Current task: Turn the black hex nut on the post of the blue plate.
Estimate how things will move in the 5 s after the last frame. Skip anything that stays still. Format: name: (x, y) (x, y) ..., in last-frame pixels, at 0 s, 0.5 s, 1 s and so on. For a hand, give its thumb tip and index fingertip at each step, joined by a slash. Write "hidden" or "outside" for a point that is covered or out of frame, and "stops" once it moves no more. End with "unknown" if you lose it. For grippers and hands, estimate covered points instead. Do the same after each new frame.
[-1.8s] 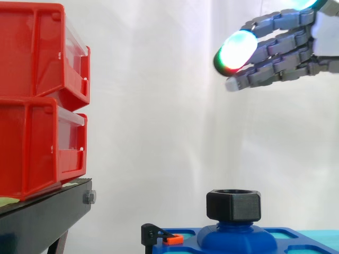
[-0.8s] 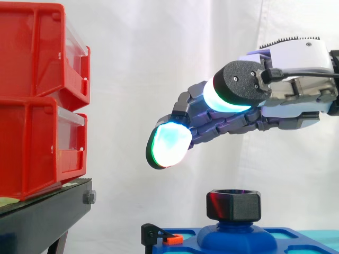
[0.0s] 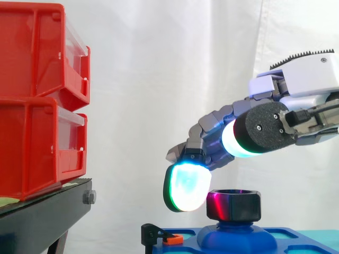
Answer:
five-fingered robot hand: (226, 142)/(185, 207) (232, 152)/(190, 213) (236, 161)/(193, 217) (238, 159)/(191, 212) (239, 153)/(191, 206) (233, 134)/(190, 192) (231, 124)/(186, 185) (227, 109)/(178, 173) (239, 110)/(183, 183) (249, 133)/(197, 202) (251, 136)/(199, 199)

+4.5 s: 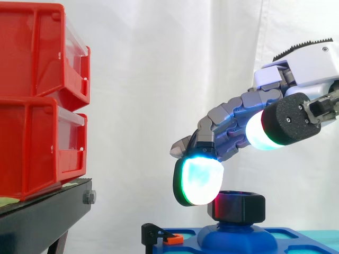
five-fingered robot hand: (249, 133)/(197, 202) (251, 136)/(199, 199) (254, 137)/(201, 196) (258, 137)/(206, 193) (254, 138)/(204, 194) (239, 140)/(188, 197) (223, 142)/(172, 199) (220, 143)/(167, 203) (232, 148)/(180, 208) (241, 152)/(189, 213) (245, 153)/(193, 211)

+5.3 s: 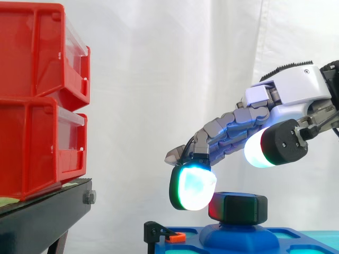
five-fingered robot hand: (247, 152)/(193, 207) (247, 146)/(197, 198) (238, 133)/(185, 182) (238, 146)/(180, 197) (238, 158)/(175, 212) (243, 165)/(182, 218) (247, 171)/(189, 224) (248, 171)/(191, 223) (244, 159)/(187, 212) (240, 148)/(183, 201) (243, 145)/(182, 200)

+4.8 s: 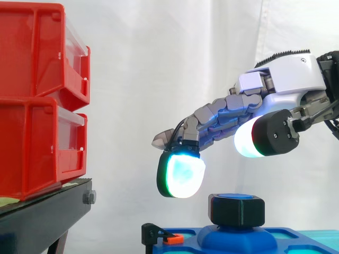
five-fingered robot hand: (238, 141)/(181, 195) (250, 150)/(185, 208) (256, 159)/(191, 217) (255, 160)/(193, 218) (255, 159)/(194, 214) (257, 157)/(195, 209) (258, 156)/(197, 206) (260, 154)/(199, 204) (262, 153)/(200, 202) (264, 153)/(201, 202) (254, 132)/(196, 186)

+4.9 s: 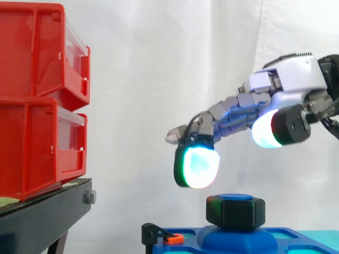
five-fingered robot hand: (255, 132)/(197, 185) (251, 132)/(192, 188) (248, 133)/(188, 192) (253, 138)/(190, 199) (259, 150)/(193, 210) (267, 160)/(199, 220) (271, 165)/(204, 225) (274, 170)/(208, 230) (271, 170)/(208, 228) (266, 167)/(204, 224) (259, 162)/(199, 217)

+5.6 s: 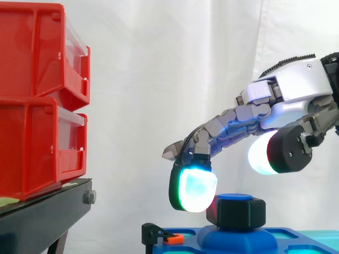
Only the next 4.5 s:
five-fingered robot hand: (252, 157)/(194, 209) (247, 153)/(192, 205) (248, 156)/(194, 206) (252, 156)/(197, 205) (255, 155)/(201, 204) (253, 152)/(201, 201) (244, 137)/(190, 187) (239, 128)/(181, 182) (240, 131)/(181, 186) (246, 139)/(186, 195)

